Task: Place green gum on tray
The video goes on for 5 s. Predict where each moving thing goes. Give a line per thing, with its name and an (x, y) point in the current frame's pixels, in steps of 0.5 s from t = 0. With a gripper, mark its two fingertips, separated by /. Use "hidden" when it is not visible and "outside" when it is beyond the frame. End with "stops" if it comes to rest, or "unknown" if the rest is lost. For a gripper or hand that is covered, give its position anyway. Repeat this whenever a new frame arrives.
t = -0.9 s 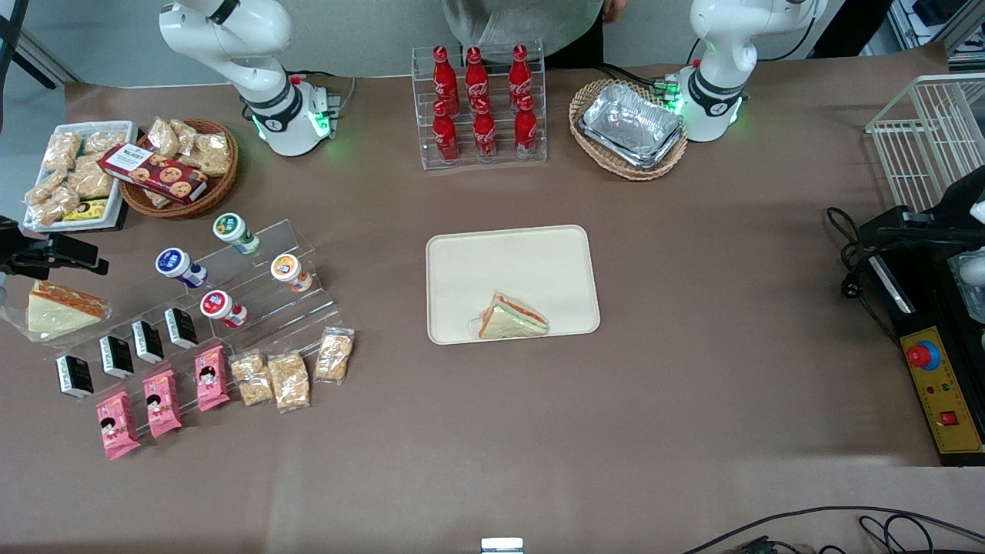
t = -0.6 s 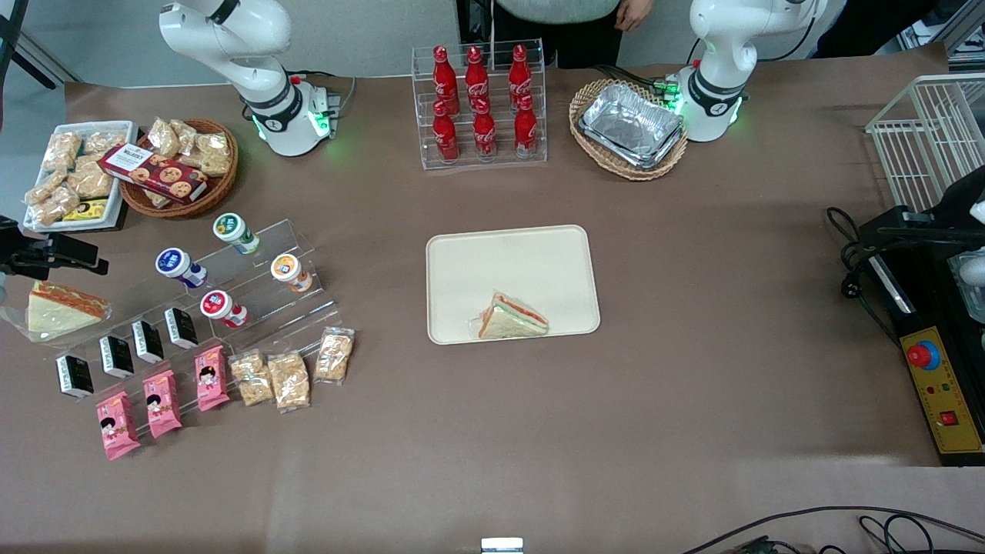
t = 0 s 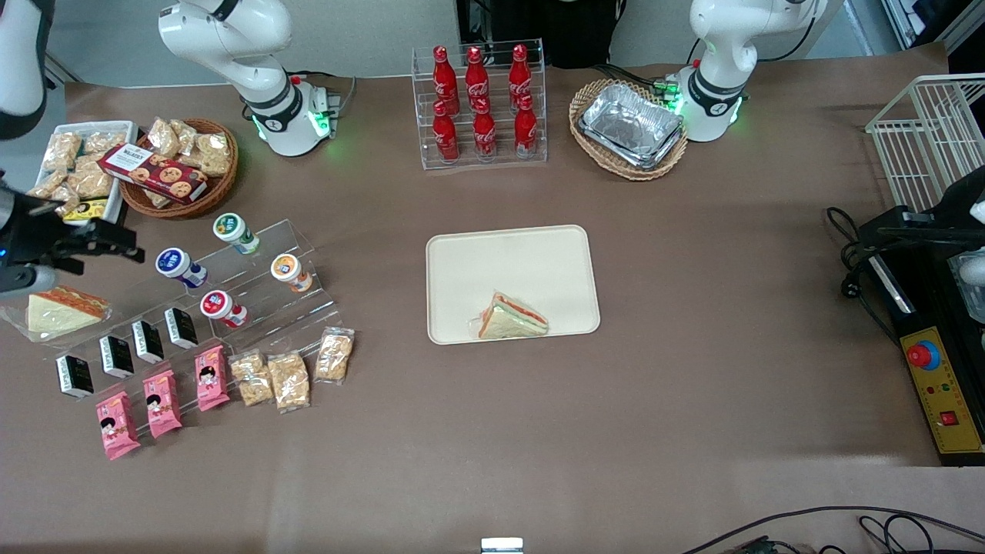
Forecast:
green-lidded gum bottle: (236, 232) (236, 232) (236, 232) (236, 232) (236, 232) (236, 232) (236, 232) (236, 232) (236, 232) (230, 231) (198, 221)
gripper: (87, 269)/(142, 258) (127, 203)/(178, 189) (148, 186)/(197, 171) (162, 199)/(209, 186) (191, 218)/(235, 207) (205, 231)/(247, 221) (209, 234)/(251, 225) (211, 233)/(252, 224) (218, 232)/(251, 225) (219, 234)/(245, 229) (178, 216)/(206, 210)

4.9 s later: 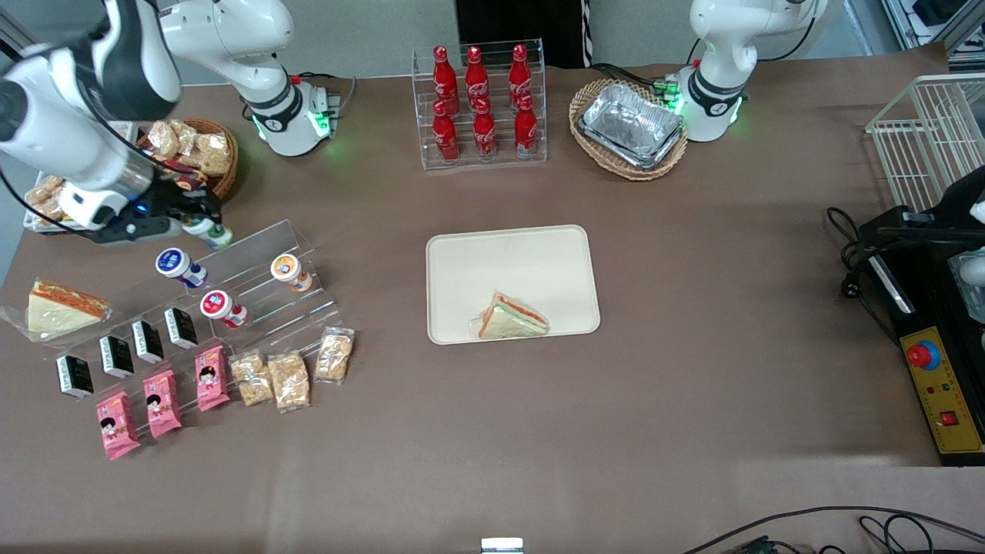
green-lidded gum bottle: (208, 228) (172, 198) (277, 196) hidden hidden hidden hidden hidden hidden (465, 262) (465, 262)
gripper: (190, 224)/(218, 219) (153, 193)/(185, 187) (239, 181)/(274, 180) (372, 196)/(404, 199) (444, 241)/(470, 246) (459, 253)/(482, 256) (455, 255)/(479, 258) (453, 255)/(480, 259) (446, 253)/(484, 259) (421, 264)/(462, 272) (289, 267)/(340, 271)

